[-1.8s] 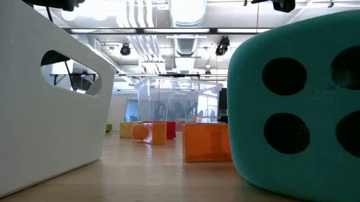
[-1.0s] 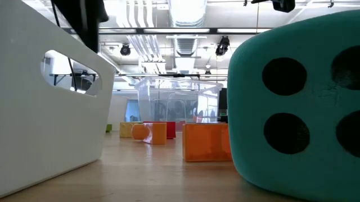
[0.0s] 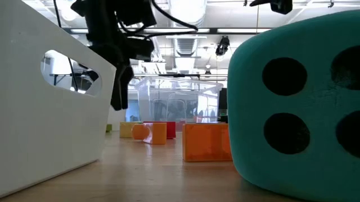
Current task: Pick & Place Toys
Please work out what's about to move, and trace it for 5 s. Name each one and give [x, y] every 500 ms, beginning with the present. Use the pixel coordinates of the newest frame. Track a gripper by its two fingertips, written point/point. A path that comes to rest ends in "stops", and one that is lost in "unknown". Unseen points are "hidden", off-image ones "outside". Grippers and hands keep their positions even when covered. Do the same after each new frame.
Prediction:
yellow block: [127, 130] [127, 130] [127, 130] [127, 130] [127, 128] [129, 113] [143, 65] [165, 46] [174, 74] [174, 92] [173, 98]
robot's left gripper: [125, 106]/[117, 107] [133, 112]/[127, 112] [132, 120]/[124, 121] [132, 127]/[125, 130] [131, 128]/[128, 128] [133, 114]/[131, 114] [148, 52]/[148, 49] [167, 47]/[169, 44] [175, 75]/[177, 74] [174, 92]/[177, 90] [172, 97]/[177, 96]
robot's right gripper: outside/[249, 6] outside/[249, 13] outside/[253, 15] outside/[253, 15] outside/[253, 15] outside/[253, 15] outside/[253, 15] outside/[249, 12] outside/[244, 8] stops

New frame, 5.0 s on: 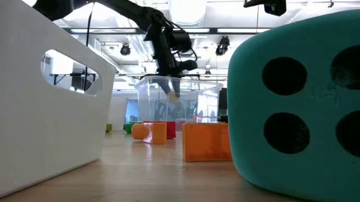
yellow block: [173, 98] [174, 104] [174, 108] [176, 108] [172, 112] [167, 117] [170, 121] [175, 127] stops
clear plastic bin: [178, 104] [178, 104] [178, 104] [177, 104] [173, 104] [169, 103] [168, 103] [171, 103] [176, 103] stops
robot's left gripper: [172, 97]/[177, 96] [176, 102]/[180, 100] [172, 109]/[178, 108] [175, 108]/[180, 106] [171, 110]/[177, 109] [164, 118]/[170, 117] [162, 118]/[172, 116] [160, 118]/[176, 115] [165, 109]/[179, 107] [174, 81]/[186, 76] [173, 41]/[181, 30]
robot's right gripper: outside/[243, 7] outside/[243, 6] outside/[243, 6] outside/[243, 5] outside/[244, 5] outside/[244, 5] outside/[244, 5] outside/[244, 5] outside/[243, 5] outside/[242, 7] [258, 6]/[261, 23]

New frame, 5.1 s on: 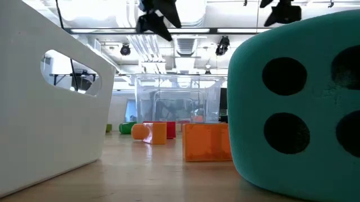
robot's left gripper: [168, 38]/[177, 26] [142, 27]/[148, 8] [125, 30]/[130, 7] [125, 30]/[129, 8] [125, 30]/[129, 8] [124, 30]/[128, 7] stops
robot's right gripper: [262, 9]/[266, 26] [261, 11]/[266, 28] [270, 14]/[278, 41] [286, 31]/[293, 56] [296, 56]/[294, 72] [300, 79]/[290, 88] [309, 93]/[295, 99] [311, 103]/[299, 108] [310, 108]/[299, 114] [308, 114]/[303, 117] [310, 100]/[307, 107]

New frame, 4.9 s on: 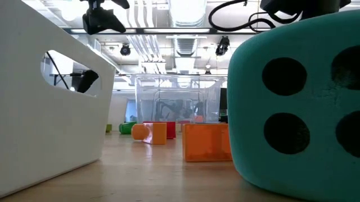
robot's right gripper: [312, 108]/[308, 113] [309, 74]/[307, 79] [313, 67]/[312, 69] [317, 84]/[317, 84] [317, 87]/[316, 90] [328, 91]/[315, 104] [331, 111]/[316, 118] [327, 118]/[319, 122] [329, 114]/[322, 120] [326, 95]/[324, 100] [323, 97]/[320, 103]

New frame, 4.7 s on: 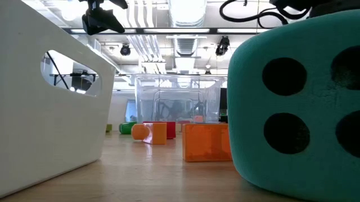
green plush toy: hidden hidden hidden hidden hidden hidden hidden [346, 18] [353, 6] hidden hidden
robot's left gripper: [123, 29]/[125, 5] [123, 29]/[125, 5] [122, 28]/[123, 4] [122, 28]/[123, 4] [122, 28]/[123, 3] [122, 28]/[123, 3] [122, 28]/[123, 3] [122, 28]/[123, 3] [121, 28]/[124, 3] [120, 26]/[120, 0] [118, 24]/outside
robot's right gripper: [326, 96]/[324, 99] [320, 97]/[314, 108] [318, 109]/[311, 123] [320, 118]/[315, 125] [317, 104]/[315, 110] [319, 83]/[318, 87] [316, 50]/[316, 51] outside outside outside outside

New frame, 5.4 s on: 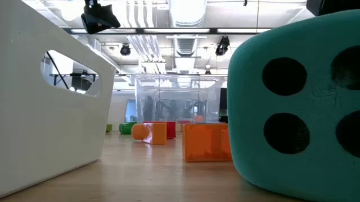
robot's left gripper: [118, 23]/outside [118, 23]/outside [117, 22]/outside [115, 24]/outside [116, 27]/[114, 0] [97, 30]/[92, 6] [94, 25]/[90, 1] [89, 29]/[83, 5] [87, 27]/[82, 4] stops
robot's right gripper: outside outside outside outside [290, 12]/[305, 34] [248, 69]/[252, 76] [258, 107]/[257, 110] [258, 124]/[255, 123] [267, 139]/[264, 137] [272, 136]/[271, 136] [252, 72]/[253, 78]

